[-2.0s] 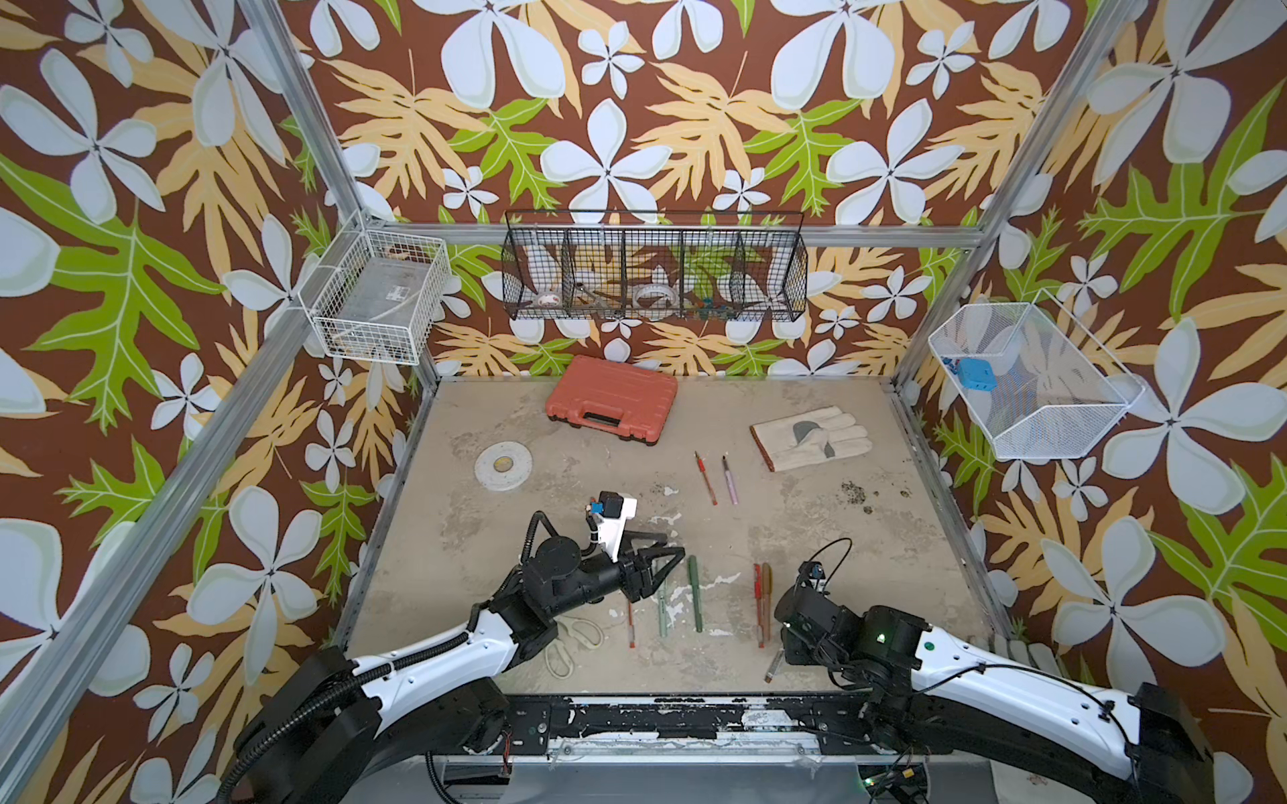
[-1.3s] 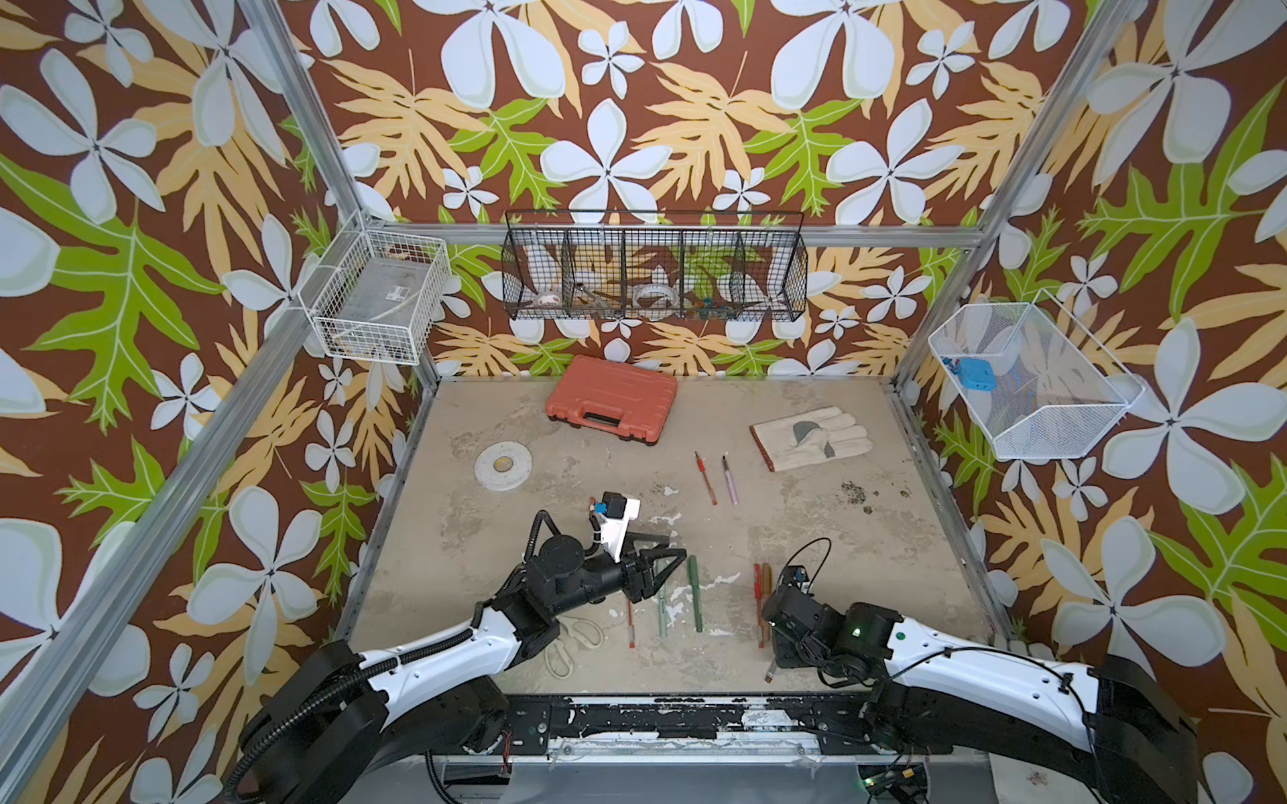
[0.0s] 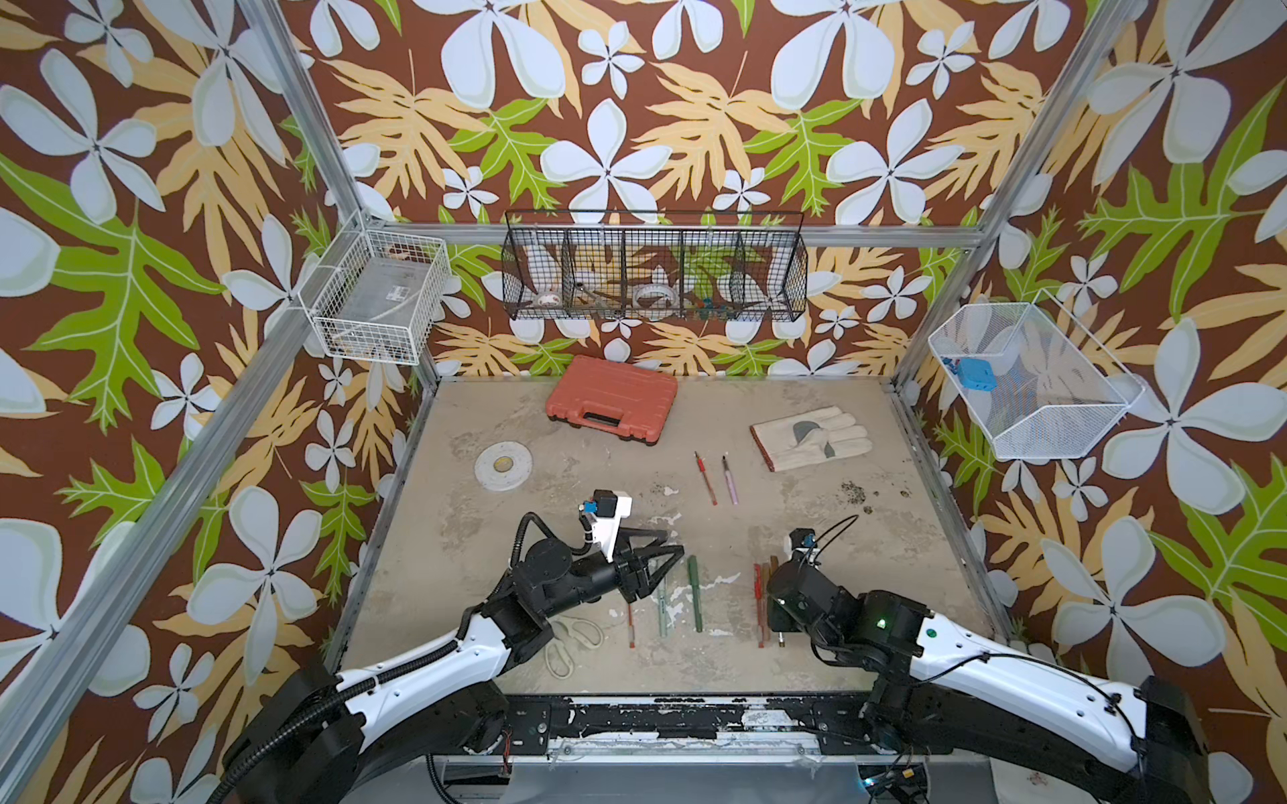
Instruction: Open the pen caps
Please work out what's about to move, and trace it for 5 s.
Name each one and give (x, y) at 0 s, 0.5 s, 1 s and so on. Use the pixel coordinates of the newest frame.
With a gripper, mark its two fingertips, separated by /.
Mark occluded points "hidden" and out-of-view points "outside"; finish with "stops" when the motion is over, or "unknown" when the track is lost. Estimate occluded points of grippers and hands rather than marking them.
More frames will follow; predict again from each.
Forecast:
white and brown pen body: (778, 607) (744, 515) (704, 527) (698, 540) (693, 554) (692, 558) (692, 562) (692, 563) (687, 558) stops
brown pen cap: (774, 565) (738, 482) (692, 496) (683, 509) (674, 522) (672, 525) (673, 529) (674, 531) (669, 526) (663, 520) hidden
robot's left gripper: (667, 536)/(683, 551) (642, 504)/(661, 518) (664, 501)/(681, 517) (670, 505)/(682, 520) (677, 511)/(682, 518) (678, 512)/(681, 517) (682, 521)/(684, 525) (683, 522)/(686, 527) (676, 514)/(680, 518) (666, 505)/(670, 508) (663, 505)/(666, 507)
robot's right gripper: (774, 592)/(777, 592) (738, 506)/(740, 505) (698, 521)/(700, 519) (689, 537)/(690, 535) (680, 548)/(681, 546) (681, 553)/(688, 529) (673, 563)/(675, 551) (673, 560)/(673, 559) (667, 554)/(667, 552) (664, 541)/(665, 539) (660, 545)/(661, 543)

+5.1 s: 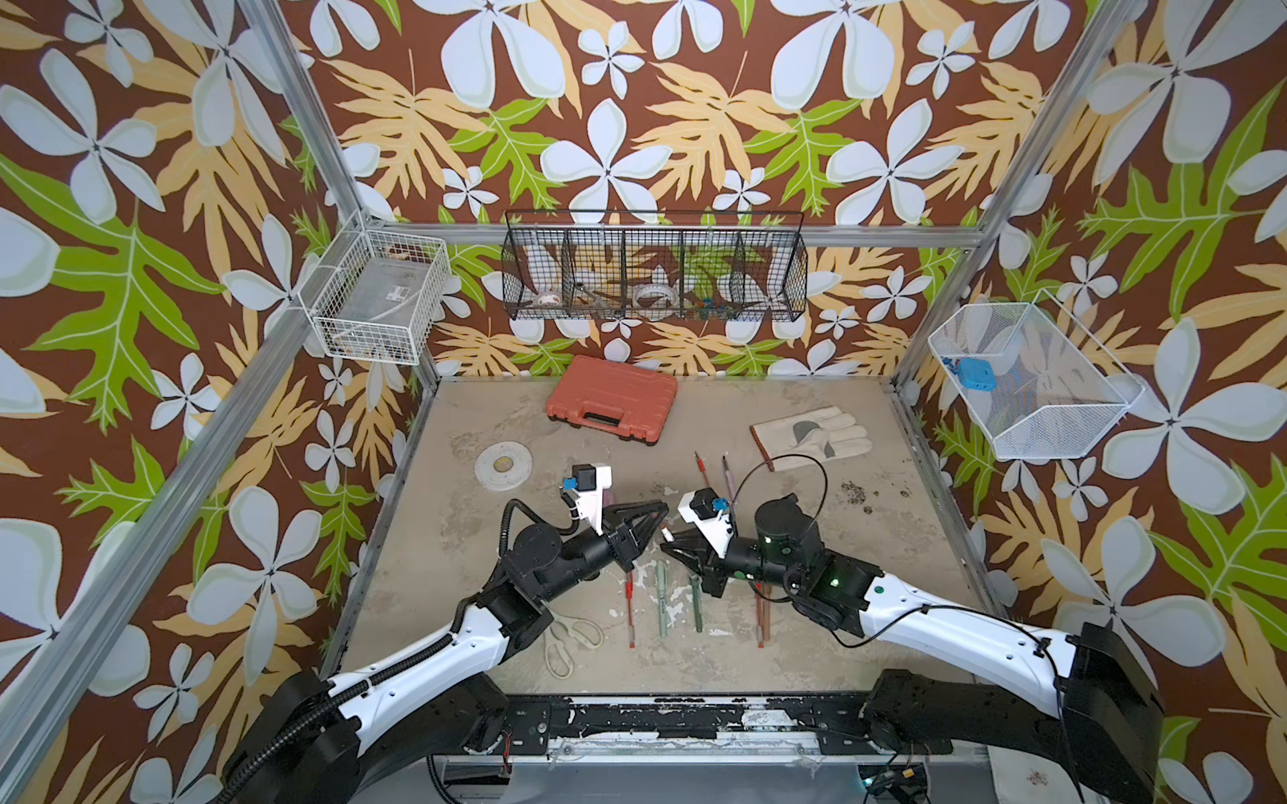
white and brown pen body: (680, 551) (671, 566) (692, 537) (719, 513) (728, 506) (730, 505) (732, 504) (744, 496) (770, 476) hidden (736, 478)
robot's left gripper: (661, 503)/(664, 505) (645, 494)/(649, 495) (623, 483)/(629, 483) (585, 490)/(591, 489) (574, 498)/(580, 497) (574, 506)/(580, 505) (572, 507)/(587, 504) (570, 499)/(590, 495) (623, 496)/(643, 499) (636, 501)/(655, 507) (637, 502)/(655, 508)
robot's right gripper: (661, 548)/(661, 546) (656, 571)/(656, 569) (679, 534)/(680, 533) (710, 508)/(712, 507) (724, 504)/(726, 503) (723, 505)/(725, 504) (724, 504)/(726, 503) (734, 500)/(736, 499) (765, 471)/(767, 471) (737, 463)/(741, 462) (734, 473)/(748, 471)

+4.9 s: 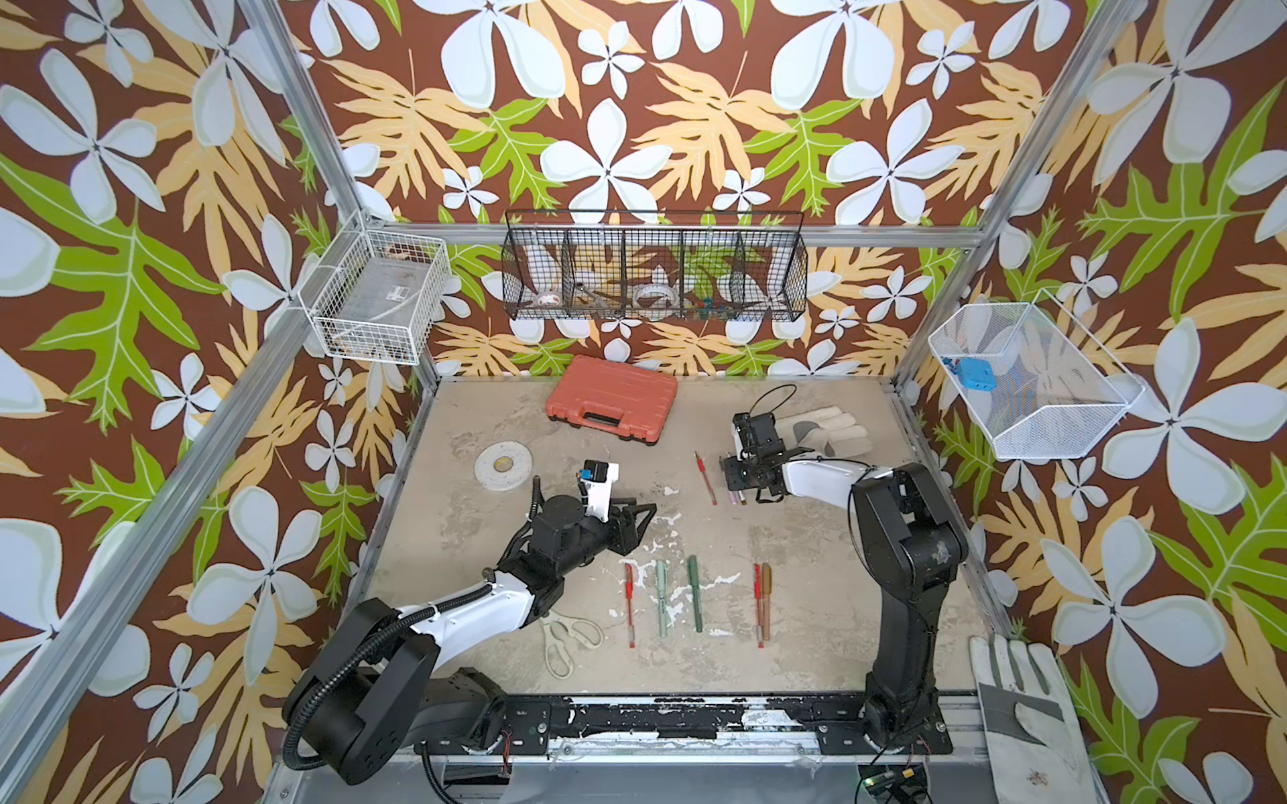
robot's left gripper: (637, 502)/(656, 508) (631, 501)/(650, 508) (631, 507)/(649, 512) (635, 553)/(651, 553) (601, 589)/(621, 585) (618, 584)/(637, 581) (621, 586)/(639, 582) (613, 580)/(631, 577) (609, 582)/(626, 580) stops
robot's right gripper: (732, 472)/(743, 470) (753, 470)/(775, 467) (773, 496)/(794, 494) (769, 537)/(787, 537) (761, 549)/(778, 548) (760, 549)/(777, 549) (758, 538)/(775, 536) stops

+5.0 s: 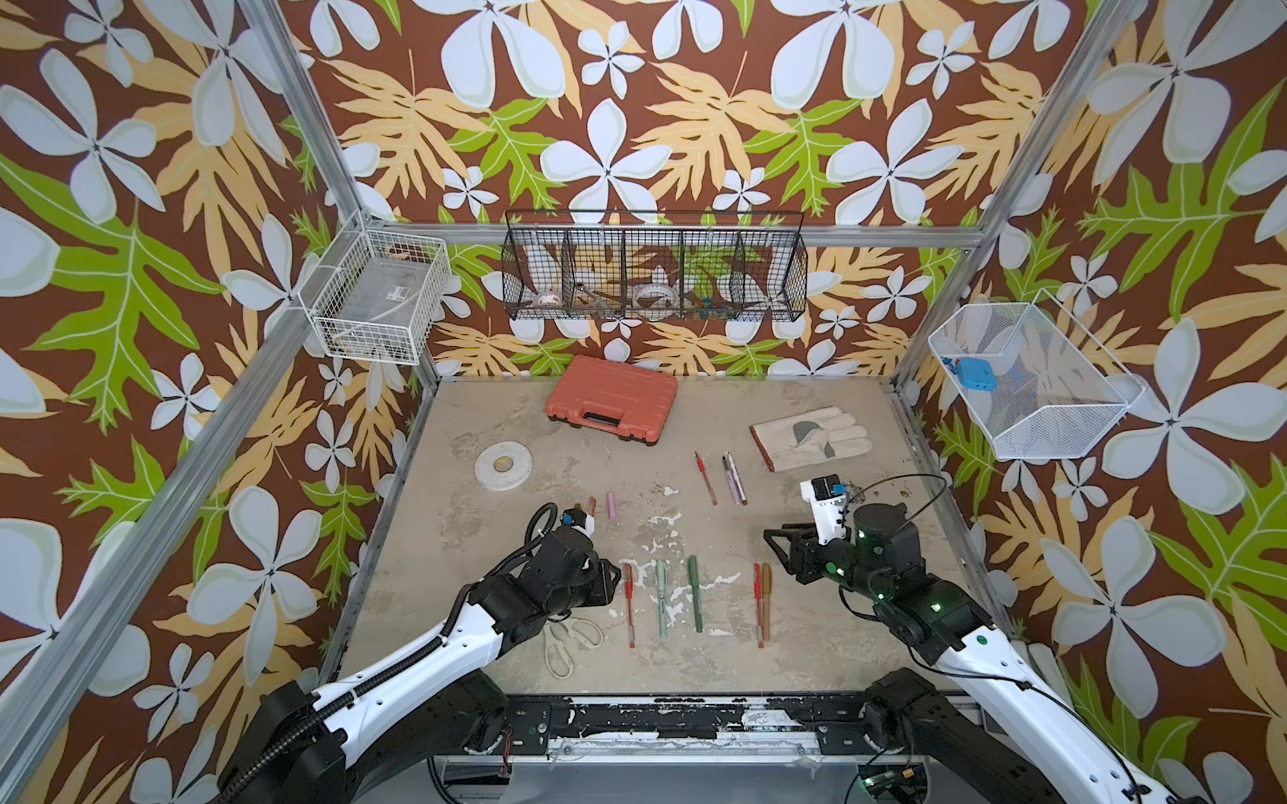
red pen body: (629, 607) (629, 607) (629, 607) (629, 607) (629, 607) (635, 602) (643, 594) (644, 567) (650, 513) (671, 494) (679, 489)
translucent red pen cap: (627, 573) hidden hidden hidden hidden hidden hidden (651, 517) (655, 472) (676, 451) (683, 445)
robot's left gripper: (604, 577)/(621, 575) (610, 590)/(628, 589) (616, 594)/(634, 593) (622, 593)/(636, 593) (628, 587)/(640, 587) (633, 582)/(641, 582) (642, 578)/(646, 578) (649, 545)/(652, 544) (647, 477)/(651, 477) (674, 463)/(677, 464) (682, 457)/(684, 458)
robot's right gripper: (764, 534)/(780, 529) (758, 547)/(775, 542) (758, 550)/(775, 546) (757, 550)/(775, 545) (761, 544)/(779, 538) (765, 546)/(784, 540) (765, 546)/(784, 540) (758, 534)/(775, 528) (713, 538)/(724, 525) (683, 513)/(690, 499) (675, 503)/(676, 497)

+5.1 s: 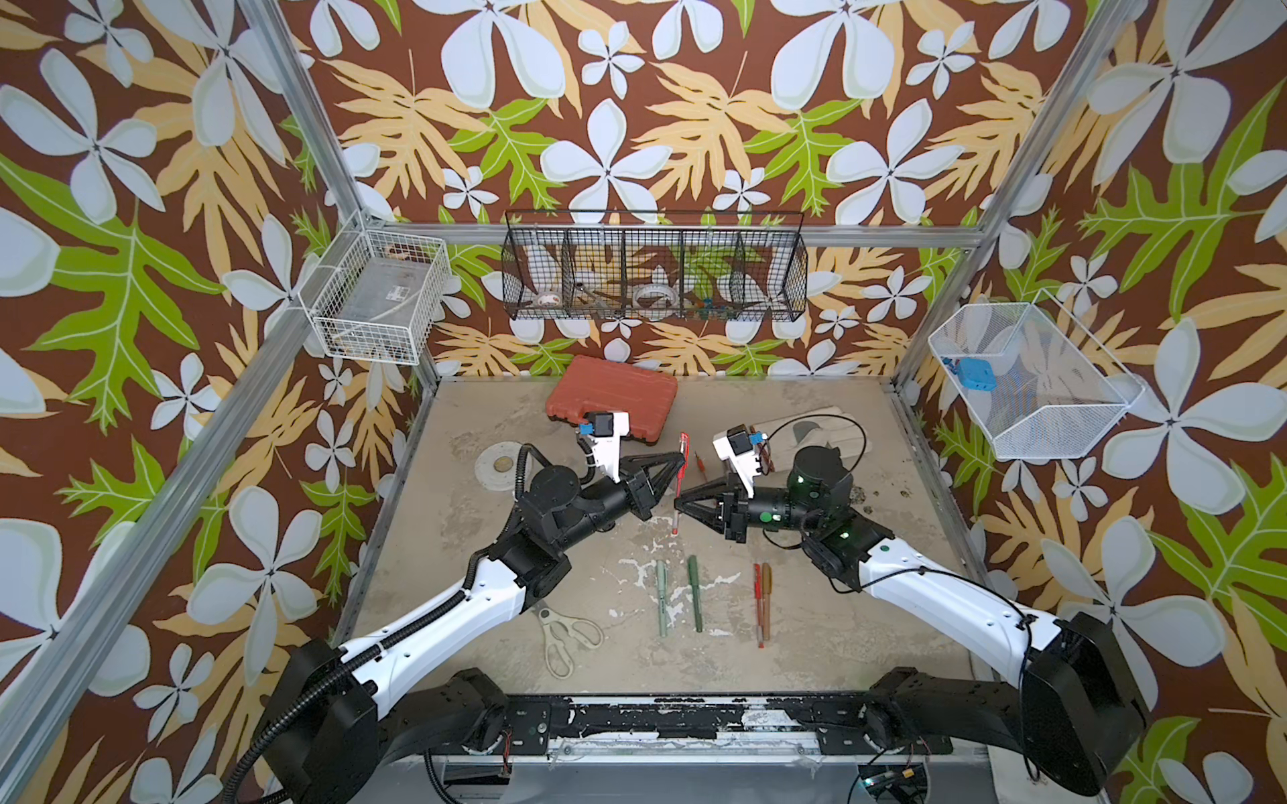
red pen body: (680, 488) (681, 492) (683, 502) (686, 515) (682, 543) (676, 551) (671, 556) stops
translucent red pen cap: (684, 444) (685, 448) (685, 460) (684, 474) (676, 509) (670, 517) (663, 522) stops
robot's left gripper: (681, 457)/(683, 458) (681, 461)/(683, 462) (667, 475)/(682, 482) (652, 502)/(667, 516) (655, 508)/(666, 522) (658, 513)/(666, 528) (660, 513)/(666, 524) (666, 517)/(670, 525) (667, 517)/(670, 523) (669, 519)/(671, 522) (659, 510)/(661, 513)
robot's right gripper: (675, 502)/(676, 499) (672, 504)/(673, 499) (677, 506)/(678, 506) (681, 524)/(681, 523) (676, 556)/(676, 556) (671, 564)/(671, 563) (666, 569)/(666, 568) (664, 571)/(664, 570) (663, 573)/(662, 572) (661, 575)/(661, 575) (664, 564)/(664, 563)

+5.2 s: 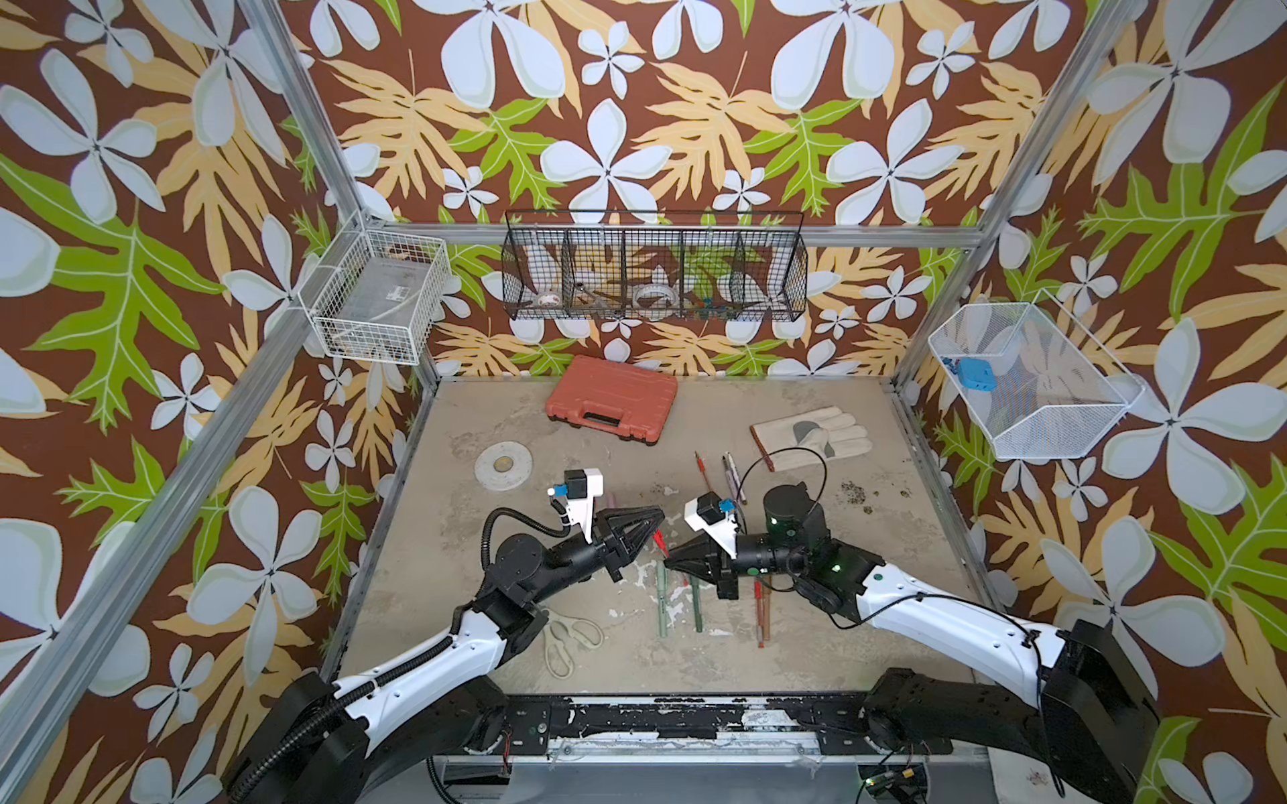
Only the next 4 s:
red pen body: (666, 561) (662, 561) (659, 560) (657, 561) (667, 577) (685, 578) (711, 546) (736, 521) (746, 515)
robot's left gripper: (659, 510)/(661, 513) (654, 510)/(656, 512) (652, 509)/(654, 512) (646, 509)/(648, 511) (643, 503)/(646, 505) (634, 494)/(637, 495) (614, 477)/(619, 476) (603, 500)/(608, 498) (596, 511)/(600, 509)
robot's right gripper: (665, 563)/(665, 562) (656, 566)/(656, 565) (656, 566)/(656, 565) (653, 567)/(653, 566) (666, 589)/(666, 588) (679, 582)/(679, 581) (711, 540)/(711, 540) (726, 526)/(726, 525) (741, 518)/(741, 518)

